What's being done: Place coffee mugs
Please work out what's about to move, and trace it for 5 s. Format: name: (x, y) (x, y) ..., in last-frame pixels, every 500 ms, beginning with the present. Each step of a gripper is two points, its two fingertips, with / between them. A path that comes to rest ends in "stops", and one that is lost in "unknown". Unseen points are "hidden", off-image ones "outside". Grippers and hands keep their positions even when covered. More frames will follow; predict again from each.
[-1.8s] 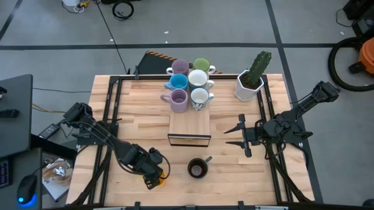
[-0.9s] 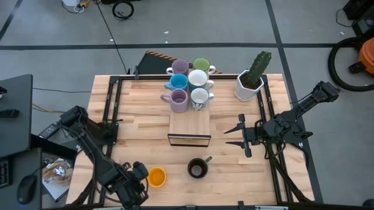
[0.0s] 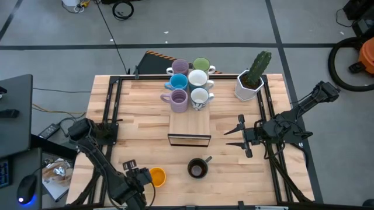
yellow mug: (155, 177) (155, 177) (155, 177) (155, 177) (156, 177) (157, 177) (158, 176) (159, 175) (158, 171) (161, 161) (165, 145)
robot's left gripper: (139, 175)/(141, 183) (143, 176)/(145, 184) (140, 176)/(143, 183) (139, 179)/(143, 186) (144, 176)/(146, 183) (149, 178)/(151, 185) (150, 178)/(152, 184) (151, 177)/(152, 181) (148, 175)/(149, 177) (151, 166)/(151, 168) (161, 146)/(161, 149)
robot's right gripper: (226, 143)/(224, 135) (226, 143)/(224, 135) (226, 144)/(224, 135) (226, 145)/(224, 136) (226, 145)/(224, 136) (226, 145)/(224, 136) (226, 145)/(224, 136) (226, 145)/(224, 136) (226, 145)/(224, 136) (225, 138)/(224, 130) (222, 129)/(222, 122)

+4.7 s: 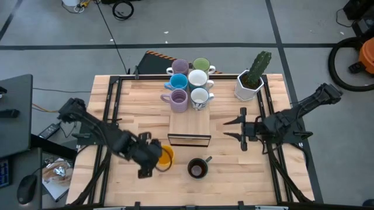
yellow mug: (162, 156) (167, 137) (171, 119) (175, 117) (178, 119) stops
robot's left gripper: (155, 157)/(155, 159) (164, 136)/(164, 138) (163, 115)/(163, 117) (168, 117)/(167, 119) (169, 118)/(169, 121) (170, 118)/(170, 123) (168, 114)/(168, 122) (159, 119)/(160, 125) (160, 126)/(161, 132) (160, 130)/(160, 136) (157, 127)/(157, 133)
robot's right gripper: (223, 133)/(223, 125) (223, 128)/(223, 122) (220, 128)/(221, 122) (219, 127)/(220, 121) (219, 129)/(220, 123) (219, 130)/(220, 124) (219, 130)/(220, 124) (220, 142)/(220, 135) (210, 154)/(209, 147) (205, 161)/(204, 154) (207, 164)/(205, 158)

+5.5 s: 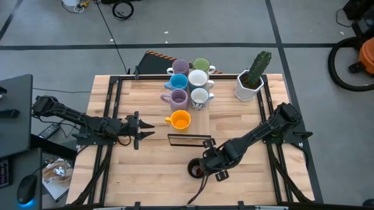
dark grey mug: (199, 168) (199, 168) (199, 167) (200, 167) (200, 166) (200, 165) (199, 164) (201, 164) (202, 162) (203, 158) (205, 148)
robot's right gripper: (211, 164)/(209, 158) (215, 170)/(212, 164) (212, 170)/(212, 164) (212, 171)/(212, 166) (211, 169)/(211, 168) (212, 167)/(211, 166) (210, 167)/(210, 165) (211, 168)/(211, 166) (212, 165)/(212, 163) (212, 163)/(212, 161) (214, 150)/(214, 148)

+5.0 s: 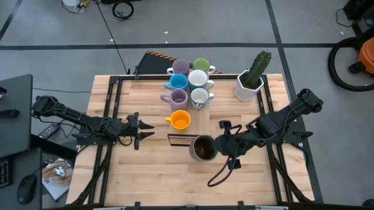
dark grey mug: (205, 148) (208, 131) (208, 121) (205, 121) stops
robot's left gripper: (154, 128)/(155, 133) (154, 128)/(155, 133) (154, 127)/(155, 133) (154, 127)/(155, 133) (154, 127)/(155, 133) (154, 127)/(155, 133) (154, 127)/(155, 133) (154, 127)/(155, 133) (153, 125)/(152, 130) (145, 119)/(145, 125) (141, 115)/(141, 121)
robot's right gripper: (214, 150)/(214, 148) (218, 133)/(218, 131) (219, 124)/(219, 122) (214, 125)/(214, 124) (215, 126)/(215, 125) (213, 126)/(213, 123) (213, 126)/(213, 120) (215, 126)/(215, 119) (226, 119)/(227, 112) (228, 122)/(229, 115) (230, 120)/(231, 113)

